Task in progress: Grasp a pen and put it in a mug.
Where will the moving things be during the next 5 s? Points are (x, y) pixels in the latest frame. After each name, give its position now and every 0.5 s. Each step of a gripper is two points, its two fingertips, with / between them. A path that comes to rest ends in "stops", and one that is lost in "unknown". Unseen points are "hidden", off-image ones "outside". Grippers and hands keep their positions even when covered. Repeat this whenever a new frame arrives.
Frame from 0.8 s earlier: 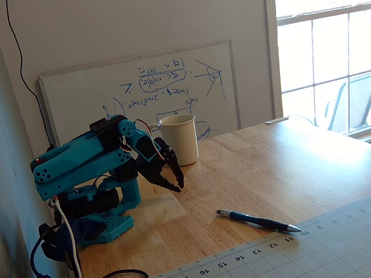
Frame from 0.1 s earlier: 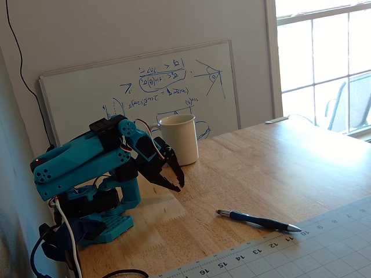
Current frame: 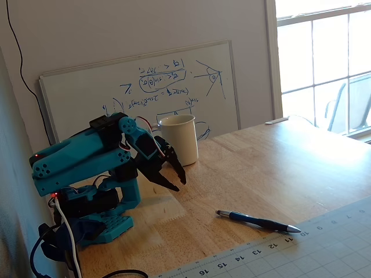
dark blue pen with silver ends: (259, 221) (259, 221) (259, 221) (259, 221) (259, 221) (258, 214) (254, 180) (251, 146) (240, 104) (200, 71) (181, 82)
gripper: (180, 190)/(184, 186) (187, 170)/(196, 157) (222, 176)/(227, 165) (238, 212)/(246, 200) (255, 227)/(262, 213) (256, 227)/(261, 217) (255, 226)/(257, 223) (268, 165)/(268, 163) (238, 100)/(237, 99) (203, 62)/(200, 61) (181, 81)/(178, 81)

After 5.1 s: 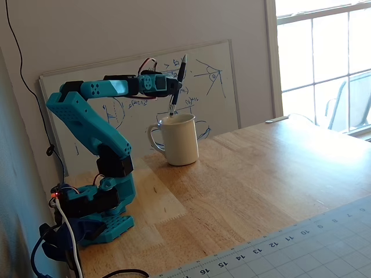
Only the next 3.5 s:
dark blue pen with silver ends: (179, 86) (176, 102) (180, 130) stops
gripper: (181, 85)/(178, 84) (179, 102)/(176, 101) (182, 96)/(172, 94) (198, 76)/(198, 76) (198, 117)/(198, 117) (187, 174)/(187, 173) (187, 180)/(187, 180) (179, 190)/(180, 190)

